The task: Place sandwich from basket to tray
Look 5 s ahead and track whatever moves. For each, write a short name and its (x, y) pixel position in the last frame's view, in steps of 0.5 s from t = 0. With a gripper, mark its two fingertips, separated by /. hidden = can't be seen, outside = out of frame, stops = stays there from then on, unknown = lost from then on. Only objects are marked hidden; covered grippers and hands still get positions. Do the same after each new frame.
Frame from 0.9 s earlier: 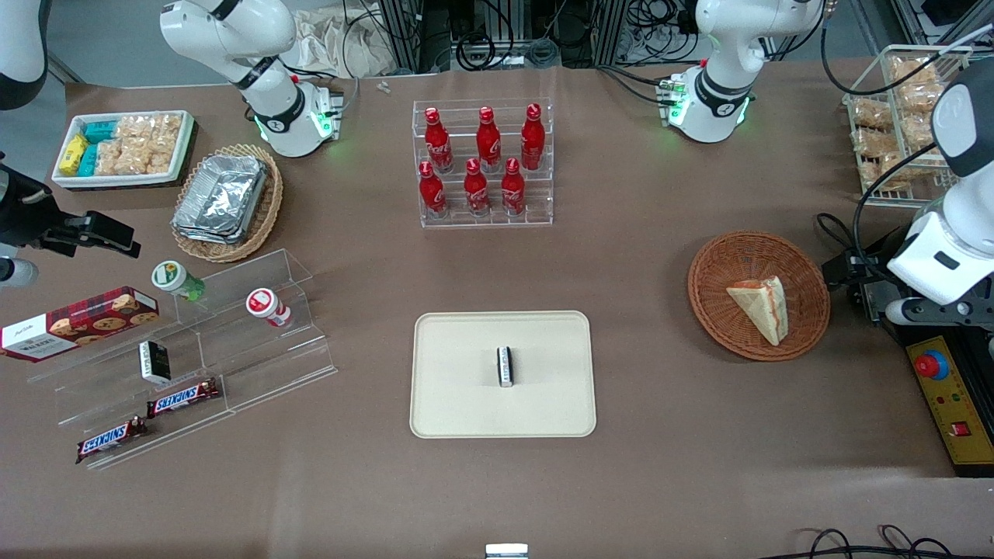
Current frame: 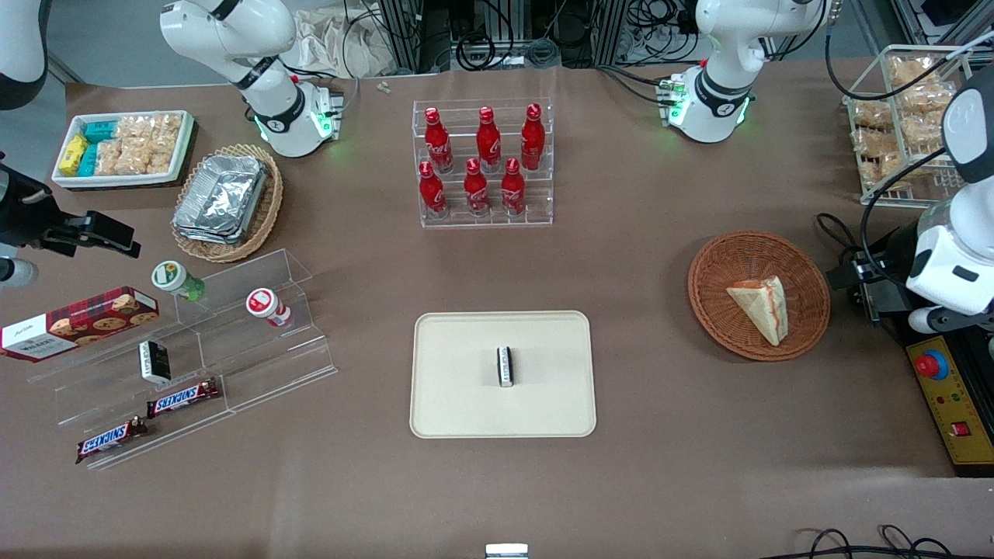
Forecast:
triangular wrapped sandwich: (763, 306) (763, 306) (763, 306) (763, 306) (763, 306) (763, 306) (763, 306) (785, 304) (845, 287) (746, 298) (648, 309)
gripper: (833, 286)/(891, 271) (825, 289)/(878, 269) (789, 307)/(823, 274) (767, 304)/(796, 272) (764, 301)/(791, 270) (758, 301)/(783, 272) (759, 298)/(771, 284) (781, 292)/(787, 286) (844, 275)/(851, 269) (779, 275)/(789, 271) (648, 282)/(658, 281)

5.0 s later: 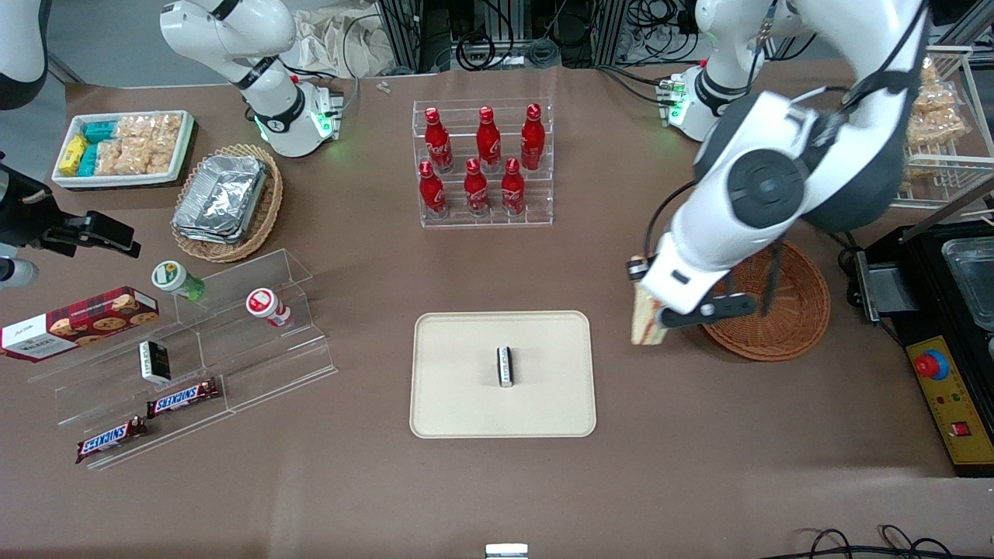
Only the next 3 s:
triangular wrapped sandwich: (648, 309) (587, 353) (570, 368) stops
gripper: (648, 282)/(658, 281) (588, 332)/(597, 330) (570, 349)/(577, 347) (561, 357)/(581, 352) (551, 366)/(593, 353) (643, 357)/(692, 335) (759, 301)/(814, 293)

